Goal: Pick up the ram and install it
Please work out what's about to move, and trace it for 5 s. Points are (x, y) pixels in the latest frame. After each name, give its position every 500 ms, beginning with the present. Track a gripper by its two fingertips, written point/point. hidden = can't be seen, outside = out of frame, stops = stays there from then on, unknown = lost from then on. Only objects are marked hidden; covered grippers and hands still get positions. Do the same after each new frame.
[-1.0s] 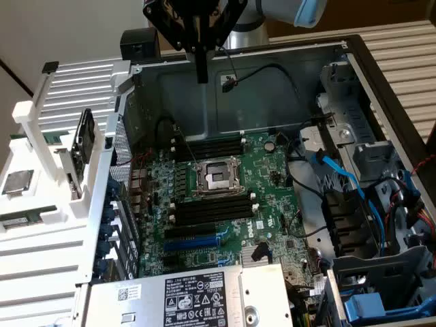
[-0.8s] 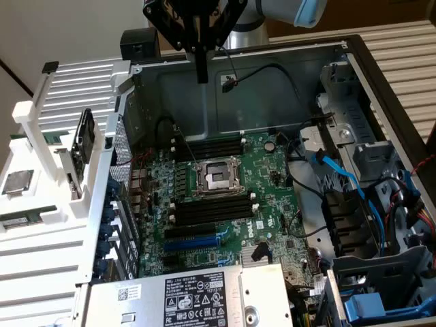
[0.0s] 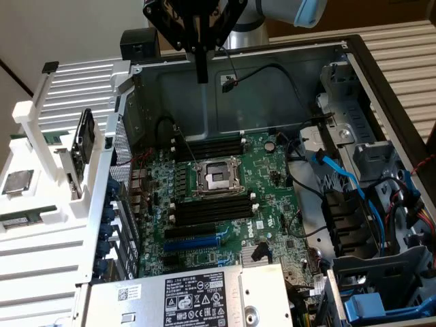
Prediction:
black two-finger gripper: (200, 82)/(206, 82) (197, 82)/(202, 82) (192, 83)/(196, 83) (178, 84)/(184, 84) (161, 86)/(167, 85) (145, 88)/(150, 87) (129, 90)/(135, 89) (113, 92)/(119, 91) (97, 94)/(102, 93) (80, 96)/(86, 95) (64, 99)/(69, 98)

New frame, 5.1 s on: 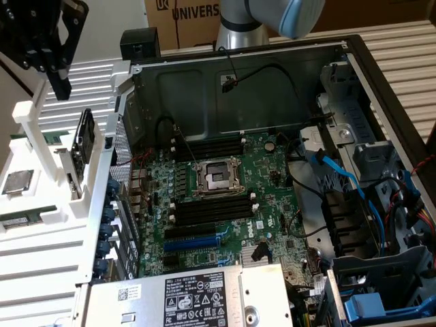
black two-finger gripper: (61, 99)/(66, 99) (45, 102)/(50, 102) (27, 107)/(33, 107) (9, 114)/(14, 113) outside outside outside outside outside outside outside

